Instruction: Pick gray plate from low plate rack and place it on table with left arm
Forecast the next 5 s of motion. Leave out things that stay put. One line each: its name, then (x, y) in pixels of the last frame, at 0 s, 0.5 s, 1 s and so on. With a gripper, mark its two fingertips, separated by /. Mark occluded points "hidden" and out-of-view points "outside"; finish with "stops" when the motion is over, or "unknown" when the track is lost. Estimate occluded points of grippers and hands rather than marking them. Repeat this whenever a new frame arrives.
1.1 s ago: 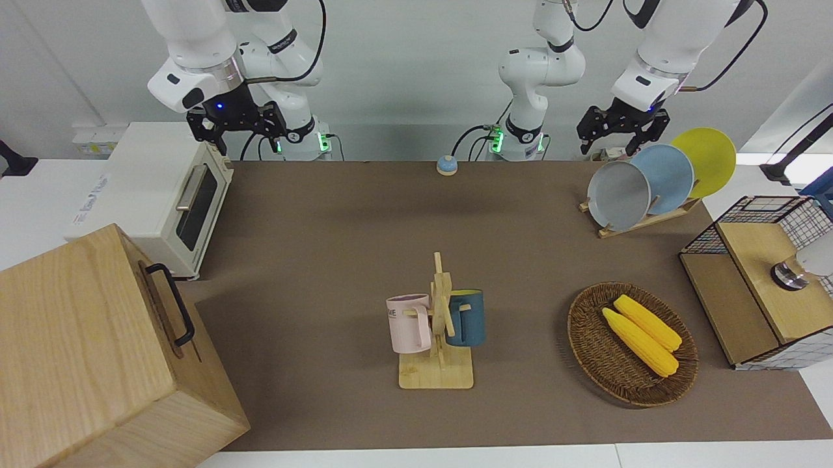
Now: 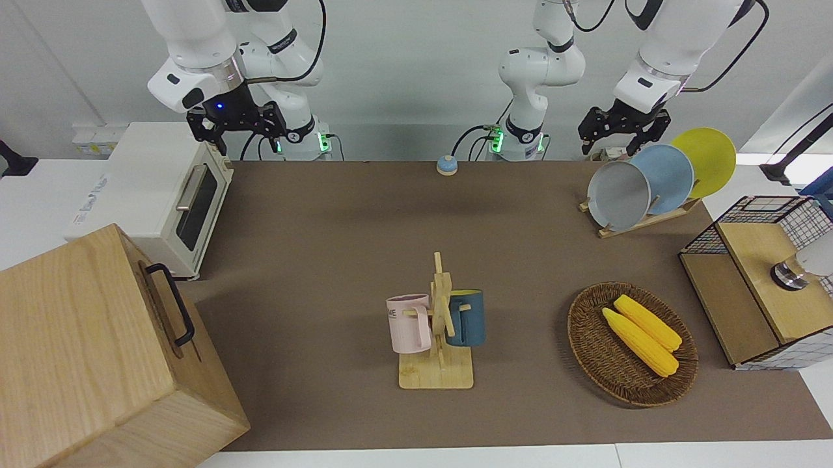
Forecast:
right gripper: (583, 153)/(629, 155) (581, 150)/(626, 152) (577, 143)/(620, 144) (588, 147)/(629, 146) (599, 151)/(639, 147) (615, 160)/(653, 153) (623, 175)/(659, 164) (623, 181)/(651, 171) (628, 182)/(641, 177) (633, 181)/(638, 178) (637, 178)/(642, 175)

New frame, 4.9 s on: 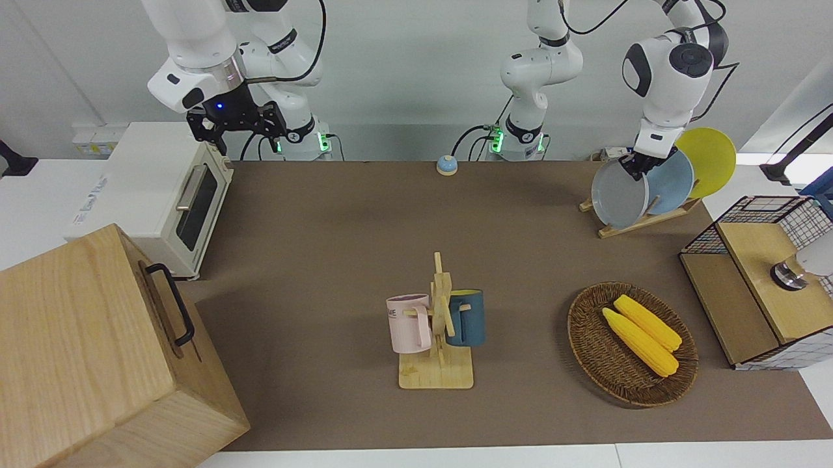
gray plate: (620, 192) (624, 188) (613, 175) (579, 185) (545, 194) (528, 211) (523, 215) (522, 216) (515, 223) stops
right gripper: (635, 179)/(640, 177) (640, 173)/(645, 171) (633, 160)/(638, 157) (601, 172)/(605, 172) (569, 184)/(572, 187) (550, 202)/(553, 204) (545, 207)/(547, 210) (544, 208)/(547, 211) (540, 207)/(553, 214) (548, 207)/(572, 216) (558, 202)/(585, 209)

